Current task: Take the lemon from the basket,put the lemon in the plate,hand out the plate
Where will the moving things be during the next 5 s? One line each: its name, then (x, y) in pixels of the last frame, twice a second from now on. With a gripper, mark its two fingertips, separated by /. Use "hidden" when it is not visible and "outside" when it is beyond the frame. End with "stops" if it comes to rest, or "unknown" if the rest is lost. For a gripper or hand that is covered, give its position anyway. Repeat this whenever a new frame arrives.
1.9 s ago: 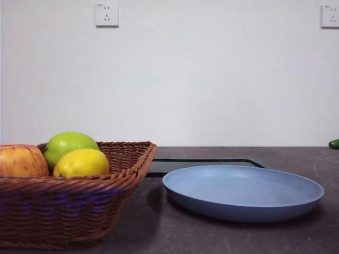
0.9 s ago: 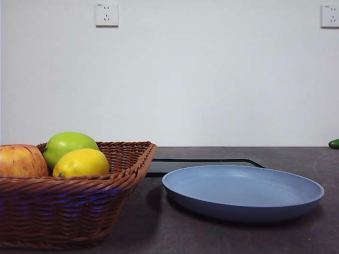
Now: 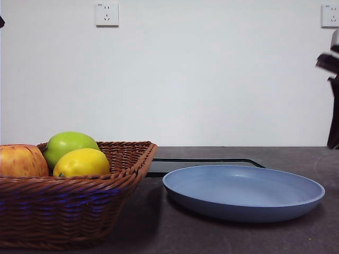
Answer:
yellow lemon: (82, 167) (82, 167) (82, 167) (82, 167) (82, 167) (81, 168) (130, 95) (183, 72) (217, 99) (244, 112) (218, 129)
blue plate: (243, 193) (244, 193) (245, 192) (262, 140) (269, 107) (270, 103) (266, 118) (246, 121) (227, 118) (229, 128) (213, 138)
left gripper: (1, 26)/(4, 23) (1, 31)/(7, 20) (0, 35)/(12, 16) (29, 64)/(62, 42) (63, 132)/(102, 123) (65, 165)/(107, 168) (112, 99)/(154, 94) (166, 77)/(208, 70) (189, 84)/(232, 77) (182, 43)/(224, 18) outside
right gripper: (329, 148)/(338, 156) (310, 173)/(327, 178) (304, 188)/(314, 189) (323, 133)/(333, 134) (331, 100)/(338, 102) (333, 96)/(338, 98) (326, 111)/(334, 112) (306, 114)/(315, 116) (288, 111)/(297, 113) (286, 120)/(295, 122) (257, 133)/(263, 134)

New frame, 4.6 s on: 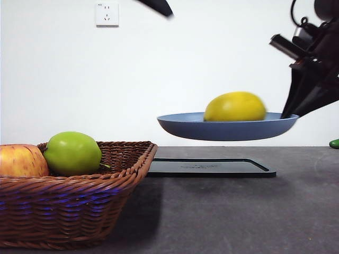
yellow lemon: (235, 110) (213, 134) (216, 152) stops
blue plate: (228, 126) (209, 141) (211, 159) stops
left gripper: (171, 15)/(212, 0) outside outside outside outside (16, 46)/(20, 39) (18, 40)/(21, 34) outside outside outside outside
right gripper: (282, 118)/(290, 119) (251, 137)/(256, 138) (249, 152)/(260, 156) (275, 72)/(280, 74) outside (323, 13)/(325, 16) (322, 16)/(324, 21) stops

